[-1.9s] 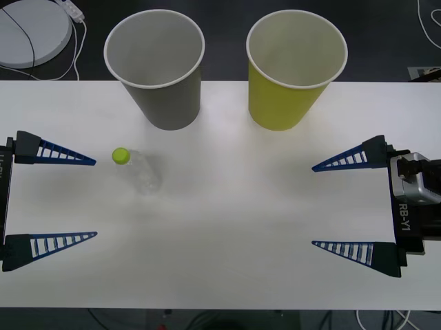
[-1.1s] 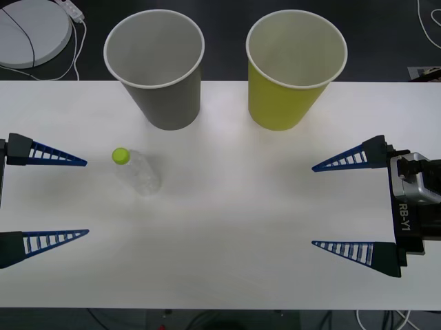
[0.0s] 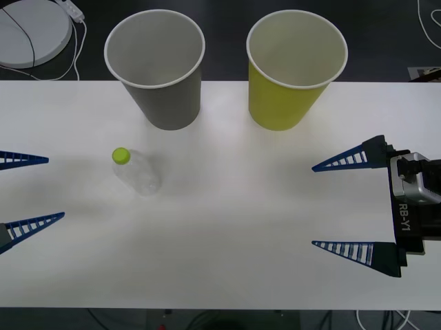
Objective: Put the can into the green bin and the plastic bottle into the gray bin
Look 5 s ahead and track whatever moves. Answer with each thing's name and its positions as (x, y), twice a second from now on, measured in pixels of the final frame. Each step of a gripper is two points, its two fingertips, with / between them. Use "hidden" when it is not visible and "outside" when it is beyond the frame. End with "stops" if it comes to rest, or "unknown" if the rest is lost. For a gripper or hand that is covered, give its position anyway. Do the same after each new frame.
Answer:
robot's left gripper: (63, 214)/(49, 164) (73, 216)/(53, 169) (101, 208)/(77, 166) (122, 199)/(95, 161) (134, 195)/(107, 159) (142, 189)/(114, 154) (149, 180)/(120, 147) (157, 178)/(128, 146) (160, 177)/(132, 145) (153, 167)/(144, 157) (151, 165)/(147, 160)

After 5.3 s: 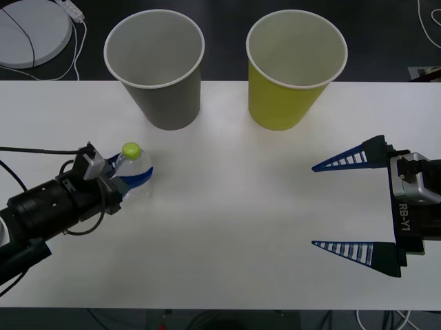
clear plastic bottle with green cap: (135, 175) (121, 177) (106, 177) (87, 164) (68, 152) (50, 138) (36, 125) (22, 111) (23, 96) (24, 82) (27, 67)
robot's left gripper: (150, 164)/(146, 160) (140, 164)/(136, 159) (123, 169)/(118, 164) (108, 165)/(103, 159) (85, 147)/(81, 142) (74, 124)/(69, 120) (63, 113)/(59, 108) (47, 100)/(42, 95) (44, 87)/(40, 82) (45, 78)/(41, 72) (55, 60)/(51, 55)

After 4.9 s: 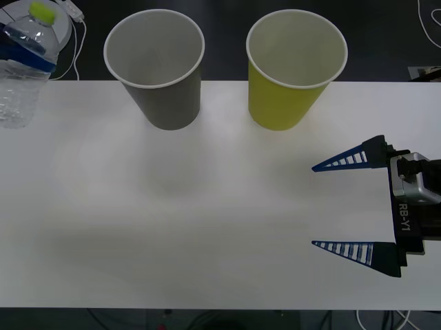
clear plastic bottle with green cap: (25, 69) (38, 49) (62, 33) (84, 24) (103, 16) (123, 13) (133, 15) (147, 35) (162, 56) (170, 68) (169, 67)
robot's left gripper: (54, 62)/(50, 57) (65, 44)/(61, 39) (88, 31)/(85, 26) (109, 21)/(105, 16) (131, 8)/(127, 4) (151, 6)/(146, 2) (162, 9)/(158, 5) (175, 21)/outside (173, 21)/outside (154, 36)/(130, 3) (133, 54)/(112, 22)

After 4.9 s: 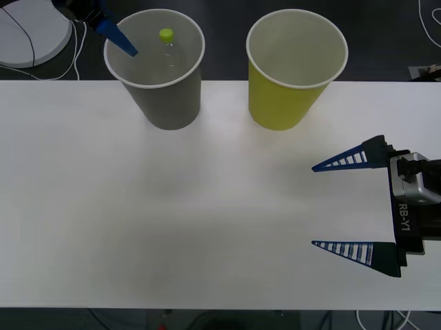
robot's left gripper: (135, 51)/(115, 19) (115, 68)/(98, 36) (100, 72)/(84, 41) (90, 79)/(77, 48) (98, 91)/(84, 59) (101, 102)/(87, 67) (108, 110)/(93, 72) (103, 134)/(88, 91) (89, 165)/(77, 115) (80, 199)/(74, 140) (60, 218)/(62, 154)

